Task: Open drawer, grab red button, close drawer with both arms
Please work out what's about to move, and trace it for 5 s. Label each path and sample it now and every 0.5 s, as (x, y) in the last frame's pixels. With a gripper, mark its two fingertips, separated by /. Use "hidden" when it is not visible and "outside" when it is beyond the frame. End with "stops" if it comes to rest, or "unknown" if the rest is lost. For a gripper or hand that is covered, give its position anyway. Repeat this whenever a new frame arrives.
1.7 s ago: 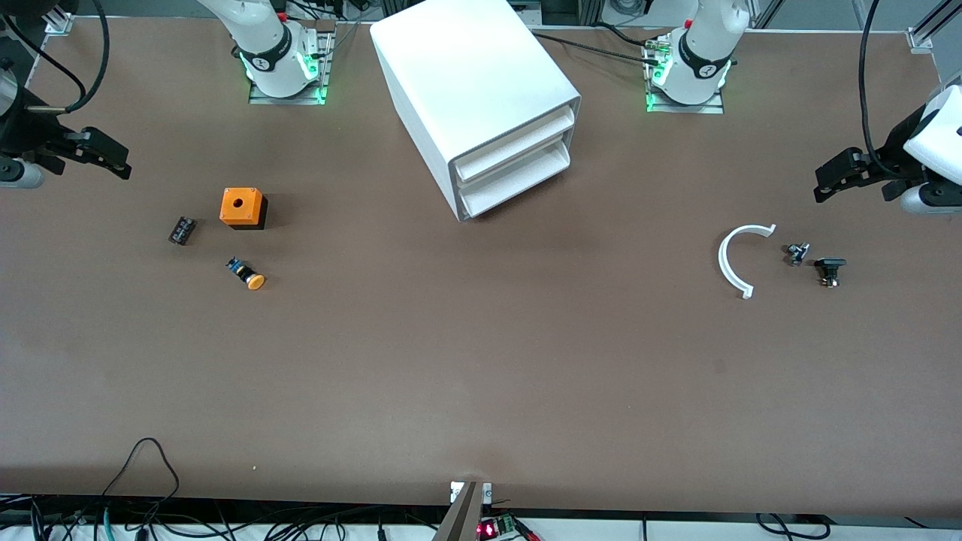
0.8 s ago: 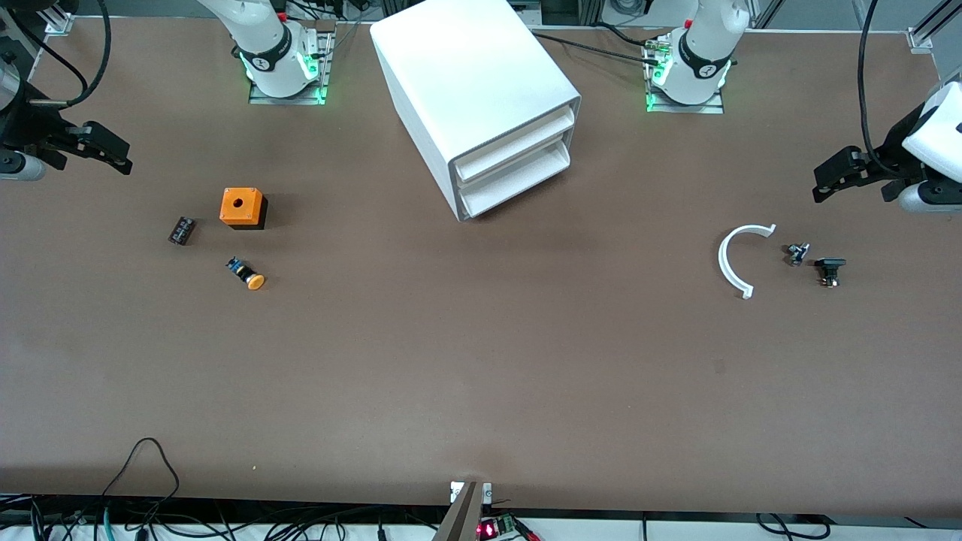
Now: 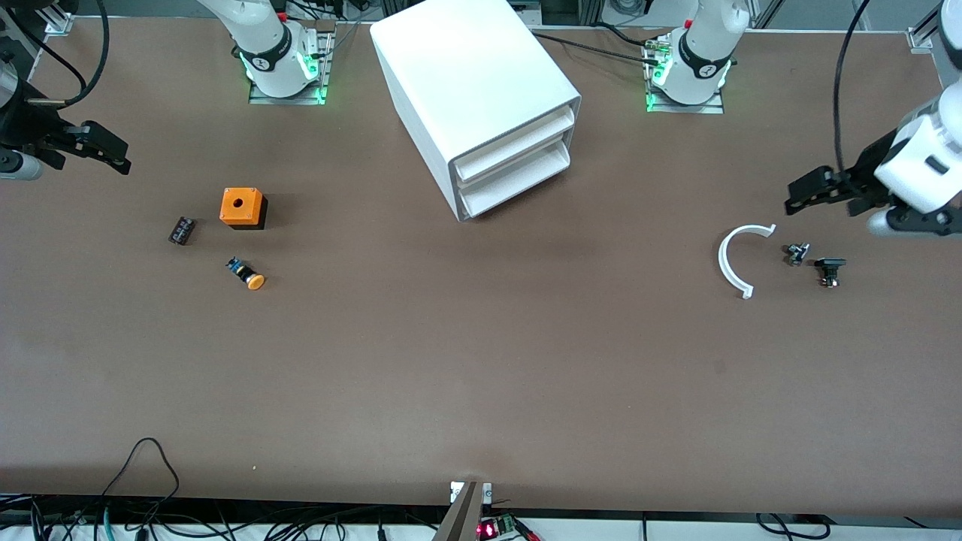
white drawer: (484, 114) (484, 114) (484, 114) (484, 114) (484, 114) (484, 114) (488, 121) (499, 137) (513, 158) (535, 190) (532, 194)
red push button: hidden hidden hidden hidden hidden hidden hidden hidden (526, 190) (547, 223) (544, 228)
robot's left gripper: (787, 210)/(844, 211) (694, 226)/(734, 228) (621, 210)/(653, 217) (552, 184)/(577, 192) (515, 154)/(541, 163) (515, 151)/(534, 158) (515, 147)/(532, 153) (524, 158)/(534, 161) (558, 208)/(565, 210) (579, 242)/(588, 244) (608, 264)/(631, 266)
robot's right gripper: (64, 164)/(124, 169) (63, 164)/(124, 169) (64, 164)/(125, 169) (66, 166)/(126, 171) (68, 176)/(129, 180) (79, 191)/(140, 194) (74, 191)/(136, 194) (77, 191)/(139, 194) (103, 198)/(162, 198) (167, 229)/(222, 219) (260, 249)/(306, 220)

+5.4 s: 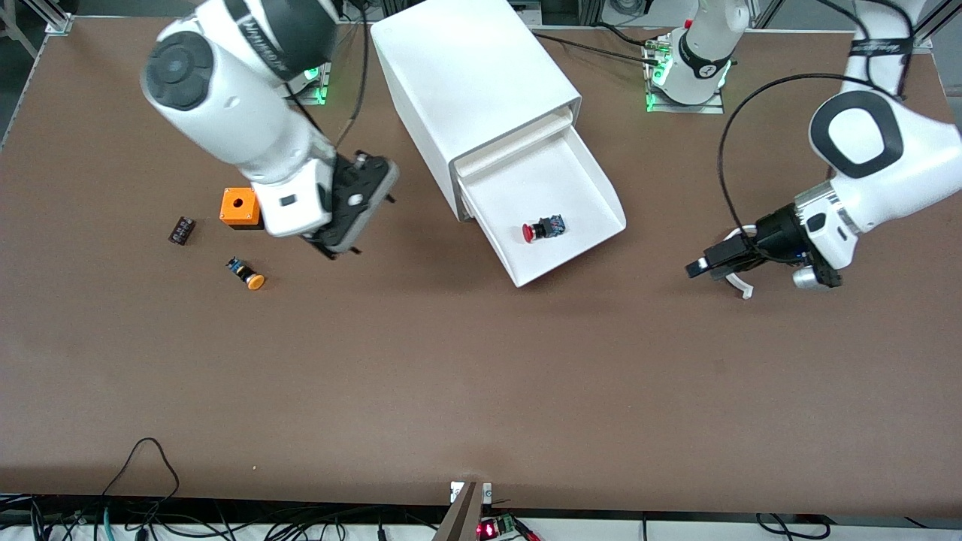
robot's left gripper: (687, 274)/(708, 277) (785, 226)/(832, 237) (822, 202)/(882, 198) (814, 201)/(872, 192) stops
robot's right gripper: (351, 250)/(384, 204) (466, 257)/(471, 206) (502, 247)/(493, 200) (528, 241)/(516, 198) (537, 250)/(525, 209) (530, 247)/(518, 207) (538, 244)/(526, 204) (536, 244)/(526, 207) (534, 239)/(528, 216) (535, 234)/(531, 220) (543, 233)/(540, 219)

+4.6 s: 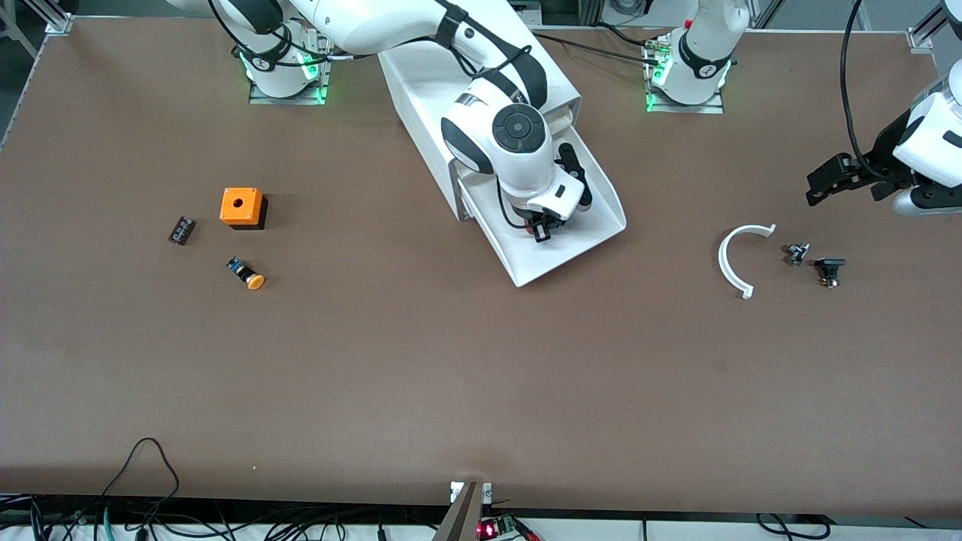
white drawer: (532, 194) (532, 194) (532, 194) (532, 194) (532, 194) (532, 194) (532, 194) (532, 190) (504, 148) (486, 119) (484, 114)
red push button: (546, 224) (538, 240) (531, 255) (453, 266) (376, 277) (298, 288) stops
robot's left gripper: (811, 200)/(871, 196) (811, 200)/(871, 196) (810, 201)/(870, 196) (805, 206)/(864, 202) (734, 250)/(782, 236) (664, 277)/(702, 259) (611, 292)/(643, 271) (588, 273)/(620, 253) (544, 217)/(581, 205) (521, 183)/(559, 176) (531, 192)/(570, 184)
robot's right gripper: (537, 233)/(532, 220) (546, 232)/(544, 218) (512, 264)/(518, 249) (395, 317)/(409, 305) (316, 313)/(333, 307) (282, 297)/(298, 295) (277, 287)/(292, 286) (276, 280)/(304, 279) (240, 276)/(287, 279) (179, 262)/(235, 268) (63, 212)/(125, 225)

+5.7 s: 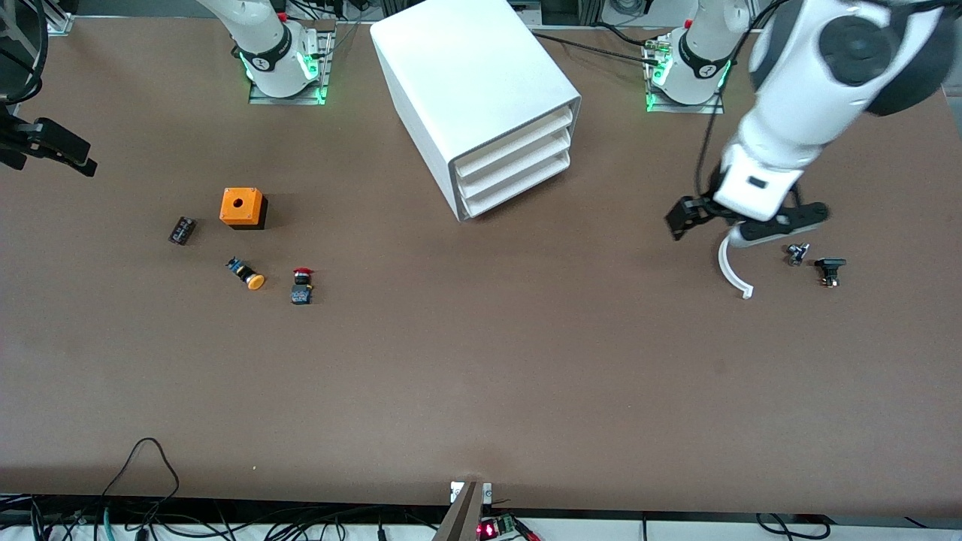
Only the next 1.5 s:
robot's left gripper: (675, 235)/(724, 222) (815, 208)/(878, 208) (855, 195)/(922, 199) (854, 191)/(920, 195)

